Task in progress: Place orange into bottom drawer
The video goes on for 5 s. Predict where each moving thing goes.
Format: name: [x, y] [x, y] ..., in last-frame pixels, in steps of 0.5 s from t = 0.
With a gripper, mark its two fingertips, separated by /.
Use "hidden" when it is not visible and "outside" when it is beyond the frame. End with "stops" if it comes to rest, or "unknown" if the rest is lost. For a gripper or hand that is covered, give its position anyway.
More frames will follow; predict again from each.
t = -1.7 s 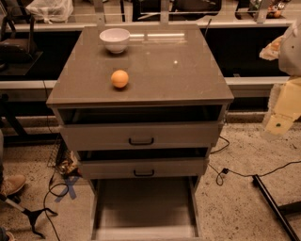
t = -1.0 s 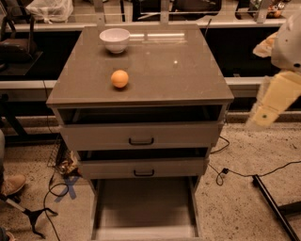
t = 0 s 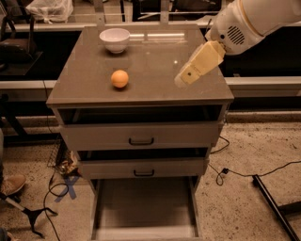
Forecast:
orange: [120, 79] [120, 79] [120, 79] [120, 79] [120, 79] [120, 79] [120, 79] [120, 79] [124, 78] [131, 83] [142, 100]
robot gripper: [179, 83]/[206, 37] [167, 86]/[196, 41] [155, 88]/[187, 45] [133, 88]/[161, 50] [122, 89]/[147, 55] [109, 89]/[134, 58] [104, 87]/[127, 60] [107, 84]/[122, 65] [114, 80]/[122, 70] [121, 85]/[129, 76] [132, 104]/[139, 93]

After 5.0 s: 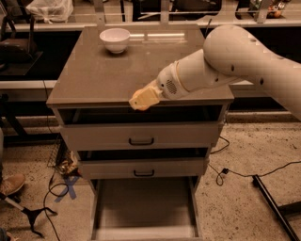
orange: [142, 100] [143, 115] [143, 130] [144, 153] [143, 174] [141, 184] [147, 186] [153, 189] [155, 191] [158, 193] [156, 198]
robot gripper: [132, 104]/[139, 93] [133, 119]/[139, 109] [134, 134]/[140, 124] [137, 156]/[142, 147] [136, 176]/[140, 169] [135, 185]/[139, 179] [140, 188]/[144, 181] [147, 191]/[150, 184] [149, 194]/[153, 186] [152, 196]/[155, 188] [151, 201]/[154, 193]

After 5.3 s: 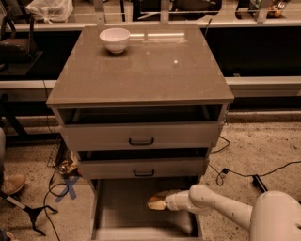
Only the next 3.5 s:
orange: [154, 202] [152, 205] [149, 206] [147, 207] [145, 206] [145, 206] [148, 206] [148, 206]
robot gripper: [149, 206]/[152, 197] [146, 209]/[150, 199] [143, 211]/[147, 201] [141, 211]/[145, 201] [139, 211]/[144, 201] [139, 211]/[146, 198] [139, 211]/[155, 193] [141, 216]/[164, 190]

